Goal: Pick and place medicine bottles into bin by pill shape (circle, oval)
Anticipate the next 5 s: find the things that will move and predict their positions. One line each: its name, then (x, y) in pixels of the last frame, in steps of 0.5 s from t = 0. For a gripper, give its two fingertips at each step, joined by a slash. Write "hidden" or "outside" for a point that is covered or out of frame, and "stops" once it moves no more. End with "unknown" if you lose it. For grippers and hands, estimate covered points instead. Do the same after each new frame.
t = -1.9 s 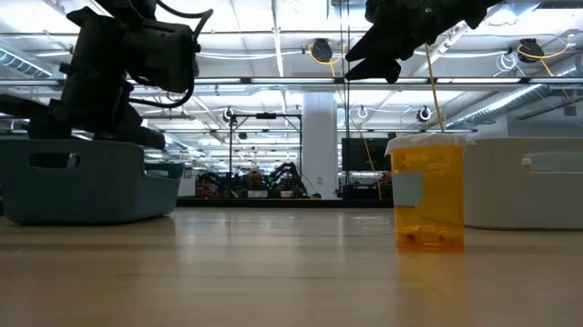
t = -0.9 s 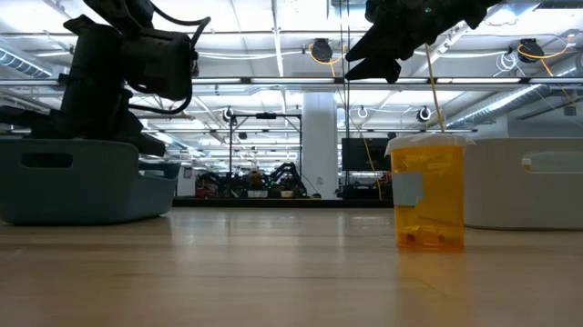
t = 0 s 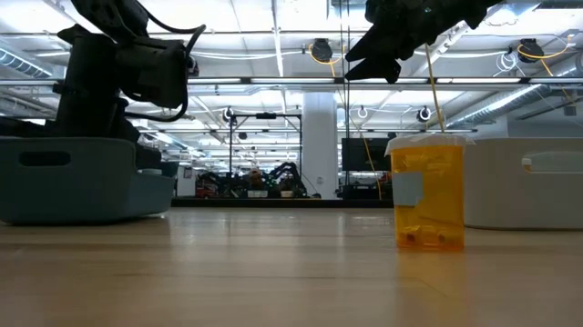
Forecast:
small translucent blue medicine bottle: hidden hidden hidden hidden hidden (94, 135) (180, 71) (231, 33) hidden hidden hidden
robot's left gripper: (52, 210)/(74, 216) (53, 211)/(75, 216) (56, 211)/(76, 215) (62, 213)/(80, 216) (74, 189)/(90, 192) (91, 146)/(106, 149) (176, 79)/(190, 76) (275, 20)/(284, 9) outside outside outside
robot's right gripper: (347, 59)/(347, 77) (347, 59)/(347, 77) (347, 59)/(347, 77) (347, 59)/(347, 77) (347, 60)/(347, 77) (347, 59)/(347, 77) (333, 31)/(335, 56) outside outside outside outside

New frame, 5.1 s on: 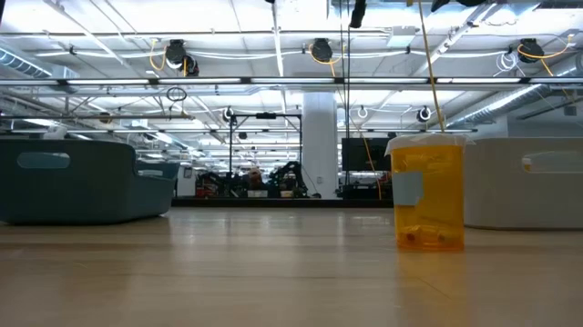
robot's left gripper: outside outside (305, 13)/outside (321, 27)/outside (327, 18)/outside (325, 28)/outside (325, 28)/outside (324, 35)/outside (331, 30)/outside (335, 22)/outside (333, 14)/outside
robot's right gripper: outside outside outside/(329, 0) outside/(332, 10) outside/(332, 9) outside/(333, 8) outside/(334, 8) outside/(334, 8) outside/(334, 8) outside/(334, 11) outside/(332, 17)

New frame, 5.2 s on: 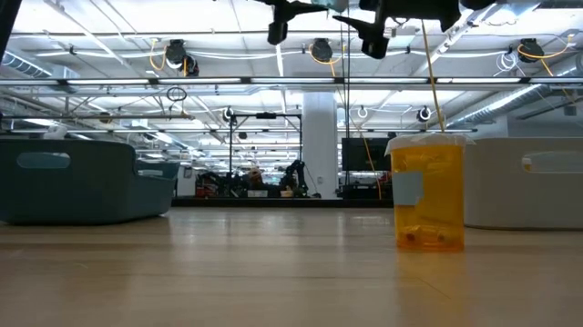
robot's left gripper: (328, 8)/outside outside outside outside outside outside outside outside outside (313, 8)/outside (313, 7)/outside
robot's right gripper: outside/(334, 14) outside/(334, 7) outside outside outside outside outside outside outside outside outside

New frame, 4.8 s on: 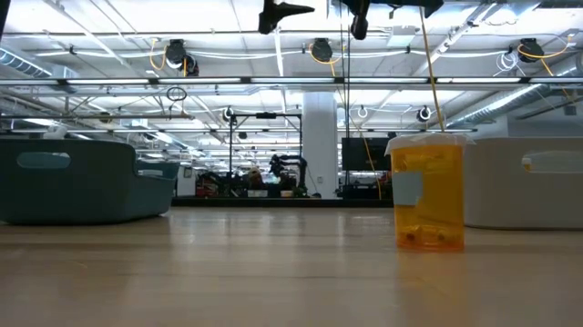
robot's left gripper: (313, 7)/outside (312, 8)/outside (321, 5)/outside (322, 1)/outside outside outside stops
robot's right gripper: outside outside outside outside outside/(328, 0) outside outside outside outside stops

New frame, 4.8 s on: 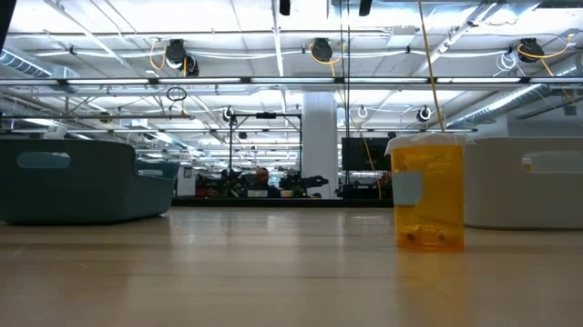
small translucent blue medicine bottle: hidden hidden hidden hidden hidden (333, 7) (333, 9) (333, 11) (333, 13) (333, 16) (332, 21)
robot's left gripper: outside outside outside outside outside (317, 1)/outside (330, 13)/outside (328, 13)/outside stops
robot's right gripper: outside outside outside outside outside/(328, 3) (330, 4)/(328, 16) (330, 7)/(328, 19) (330, 7)/(328, 19) (330, 7)/(328, 19) (332, 12)/(329, 23) (331, 16)/(328, 27)

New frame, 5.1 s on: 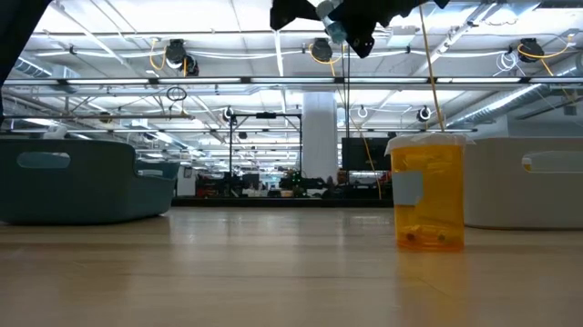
small translucent blue medicine bottle: (332, 23) (329, 27) (329, 27) (329, 28) (328, 30) (313, 39) (252, 62) (193, 83) (150, 116) (139, 166) hidden
robot's left gripper: (322, 16)/outside (324, 32)/(329, 7) (324, 33)/(330, 8) (325, 28)/(329, 12) (325, 27)/(329, 13) (316, 34)/(320, 20) (251, 63)/(258, 54) (206, 80)/(216, 77) (152, 110)/(160, 106) (137, 154)/(142, 153) (133, 178)/(138, 178)
robot's right gripper: (330, 19)/(328, 30) (327, 24)/(325, 35) (327, 23)/(325, 34) (327, 24)/(325, 35) (327, 24)/(325, 35) (331, 15)/(327, 42) (352, 30)/(352, 55) (354, 29)/(354, 55) (348, 22)/(349, 49) (346, 20)/(348, 47) (344, 18)/(346, 45)

